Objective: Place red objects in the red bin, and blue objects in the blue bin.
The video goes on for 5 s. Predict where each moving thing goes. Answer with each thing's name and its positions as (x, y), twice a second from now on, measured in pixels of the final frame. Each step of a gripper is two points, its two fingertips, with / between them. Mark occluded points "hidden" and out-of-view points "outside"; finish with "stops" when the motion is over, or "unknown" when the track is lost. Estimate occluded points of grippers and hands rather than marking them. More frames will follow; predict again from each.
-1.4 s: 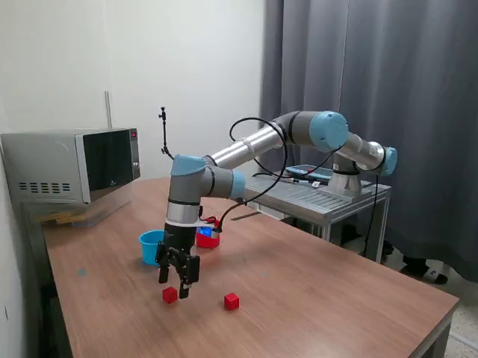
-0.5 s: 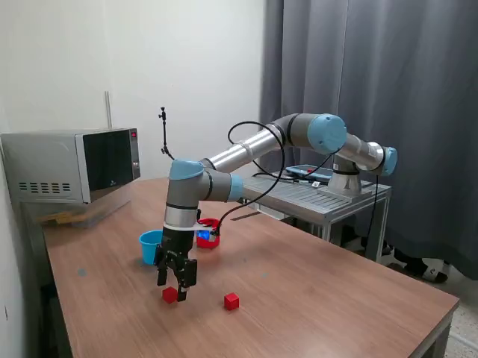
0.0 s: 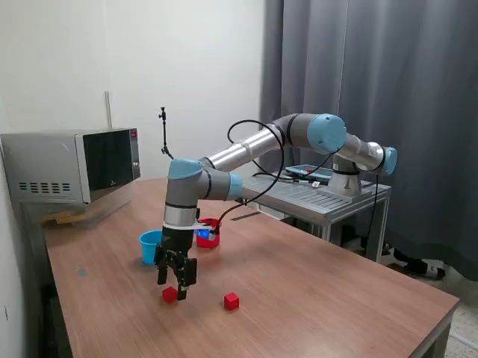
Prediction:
red cube: (170, 295) (170, 295) (170, 295) (170, 295) (170, 295) (166, 282) (173, 248) (191, 216) (207, 209) (212, 212) (215, 213)
gripper: (163, 284)/(181, 298) (165, 285)/(185, 299) (166, 287)/(187, 300) (165, 286)/(186, 299) (173, 296)/(173, 296) (169, 289)/(169, 289) (173, 248)/(173, 248) (193, 215)/(193, 215) (210, 210)/(210, 210) (214, 214)/(214, 214) (216, 216)/(216, 216)

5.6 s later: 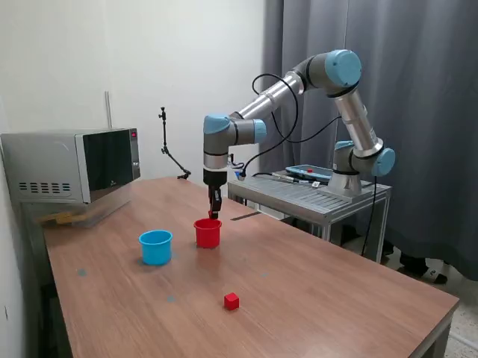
gripper: (214, 216)/(214, 216) (213, 217)/(213, 217) (213, 217)/(213, 217) (212, 208)/(217, 221) (231, 236)/(240, 253) (229, 258)/(248, 274) (232, 266)/(255, 281) (238, 277)/(257, 295) (236, 286)/(257, 306) (228, 284)/(247, 303) (224, 285)/(244, 304)

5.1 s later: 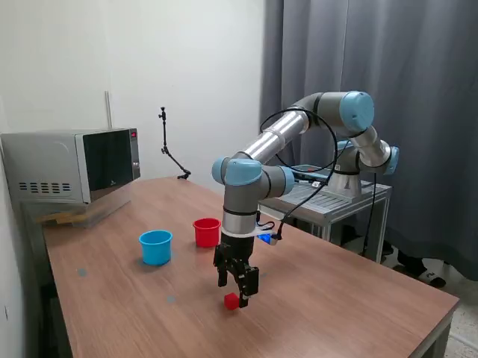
red cube: (232, 301) (232, 301) (232, 301) (232, 301) (232, 302) (228, 292) (222, 260) (215, 231) (208, 214) (205, 213) (208, 210)
gripper: (224, 286)/(243, 305) (224, 289)/(244, 308) (225, 290)/(245, 309) (226, 290)/(246, 309) (235, 304)/(235, 304) (233, 302)/(233, 302) (223, 260)/(223, 260) (217, 227)/(217, 227) (208, 216)/(208, 216) stops

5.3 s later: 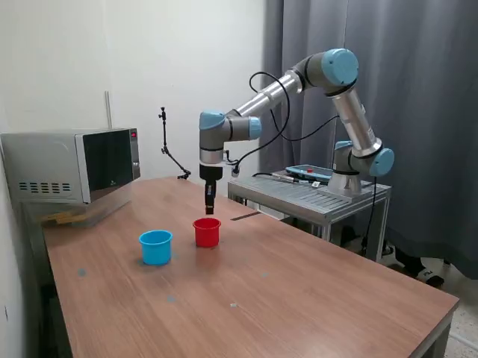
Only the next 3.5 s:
gripper: (210, 211)/(210, 211) (213, 212)/(213, 212) (215, 214)/(215, 214) (215, 215)/(215, 215) (216, 216)/(216, 216) (217, 207)/(215, 219) (218, 206)/(217, 219) (237, 178)/(249, 188)

